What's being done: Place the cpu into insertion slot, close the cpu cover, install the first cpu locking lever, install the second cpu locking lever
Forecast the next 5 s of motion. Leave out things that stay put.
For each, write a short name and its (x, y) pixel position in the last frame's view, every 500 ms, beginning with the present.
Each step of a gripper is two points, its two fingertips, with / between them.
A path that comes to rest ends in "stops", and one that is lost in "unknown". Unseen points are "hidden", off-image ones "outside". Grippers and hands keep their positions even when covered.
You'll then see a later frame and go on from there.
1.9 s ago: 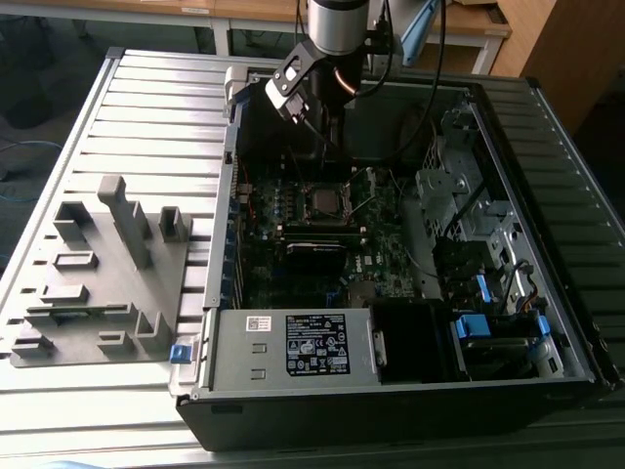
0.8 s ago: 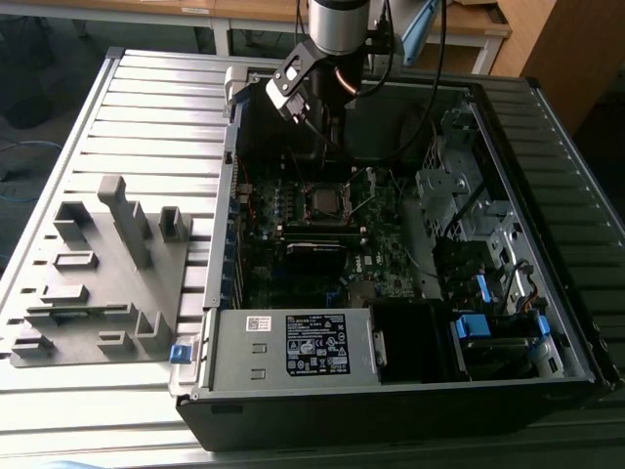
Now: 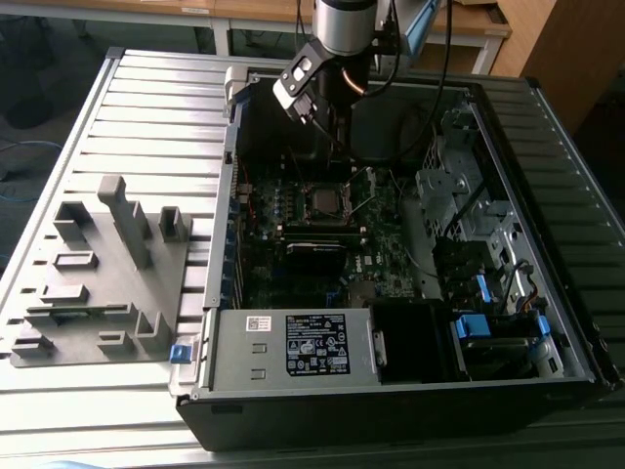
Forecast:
gripper: (320, 178)/(320, 177) (321, 178)/(321, 177) (322, 178)/(322, 177) (322, 178)/(322, 177) (325, 178)/(325, 178) (327, 178)/(327, 178) (327, 178)/(327, 178) (328, 178)/(328, 178) stops

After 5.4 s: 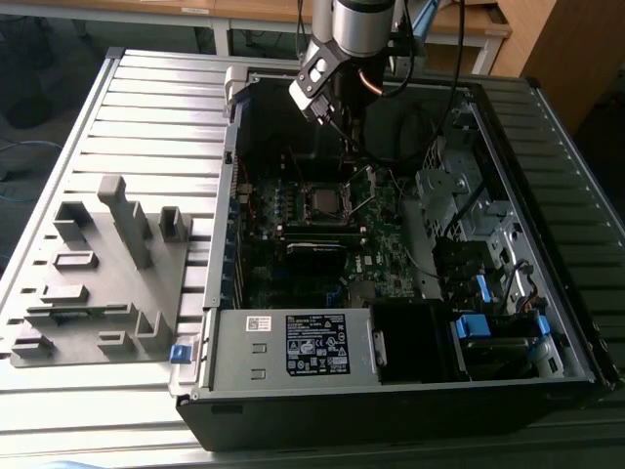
gripper: (333, 178)/(333, 178) (336, 178)/(336, 178) (340, 178)/(340, 178) (345, 178)/(345, 178) (350, 178)/(350, 178) (356, 179)/(356, 178) (362, 179)/(362, 178) (369, 179)/(369, 179) (375, 179)/(375, 179) stops

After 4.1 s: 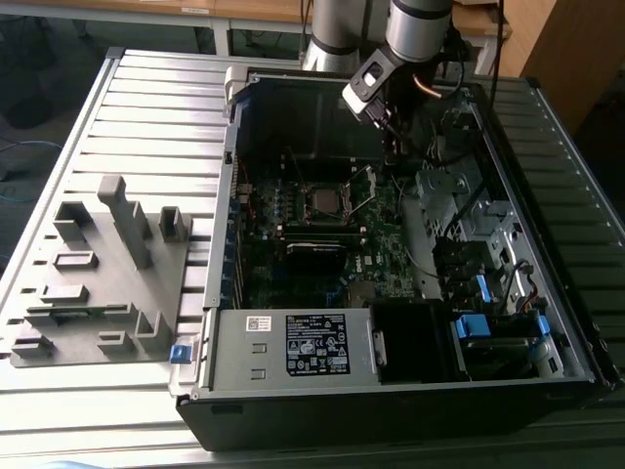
metal cpu cover: (360, 191) (360, 191) (360, 191) (360, 191) (360, 191) (360, 191) (360, 190) (360, 190) (359, 190) (353, 192) (344, 195)
gripper: (376, 179)/(376, 179) (378, 180)/(378, 180) (378, 183)/(378, 183) (377, 186)/(377, 186) (377, 188)/(377, 187) (377, 188)/(377, 187) (376, 188)/(376, 187) (374, 188)/(374, 188) (373, 188)/(373, 188) (370, 188)/(370, 188) (364, 188)/(364, 188)

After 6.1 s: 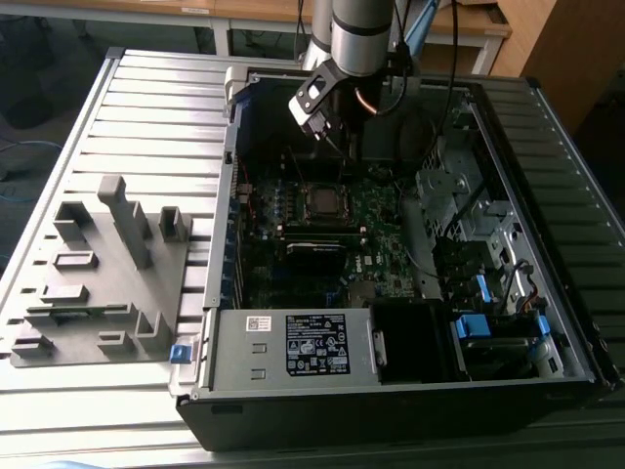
gripper: (337, 188)/(337, 188) (332, 188)/(332, 188) (332, 188)/(332, 188) (331, 188)/(331, 188) (331, 188)/(331, 188) (328, 189)/(328, 188) (326, 191)/(326, 190) (321, 193)/(321, 193) stops

